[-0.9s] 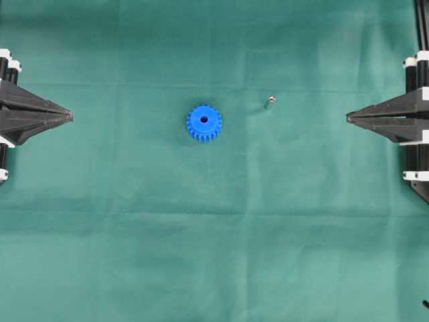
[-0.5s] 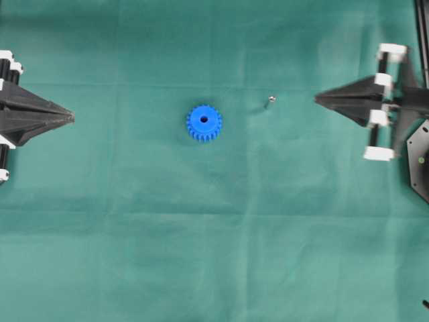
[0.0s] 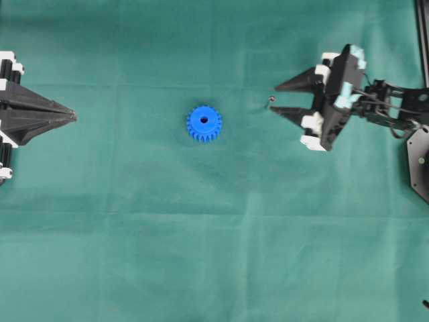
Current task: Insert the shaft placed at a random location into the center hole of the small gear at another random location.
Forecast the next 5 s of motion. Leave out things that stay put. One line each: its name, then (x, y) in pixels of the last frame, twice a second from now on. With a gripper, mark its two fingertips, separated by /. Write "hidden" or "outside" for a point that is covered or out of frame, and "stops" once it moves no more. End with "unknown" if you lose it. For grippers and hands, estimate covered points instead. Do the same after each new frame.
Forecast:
small metal shaft: (270, 103) (270, 103) (254, 102) (238, 101) (222, 102) (208, 110) (204, 111) (204, 109) (203, 113) (204, 117) (204, 119)
robot's right gripper: (270, 105)/(280, 77) (264, 102)/(274, 80) (265, 99)/(269, 89) (263, 86)/(267, 75) (212, 96)/(216, 84) (201, 103)/(204, 91) (199, 108)/(203, 97) (198, 102)/(201, 90) (197, 110)/(201, 99) (198, 110)/(201, 100) (199, 115)/(203, 105)

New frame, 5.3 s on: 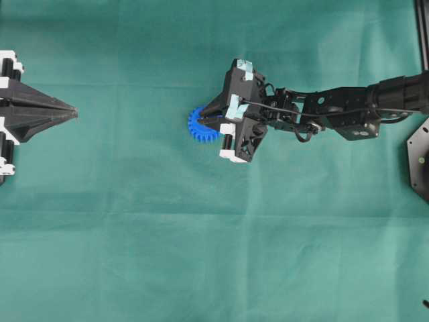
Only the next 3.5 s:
robot's right gripper: (199, 116)/(202, 105) (195, 126)/(205, 95) (197, 117)/(207, 83) (226, 120)/(235, 87) (279, 127)/(287, 92) (299, 128)/(306, 93) stops

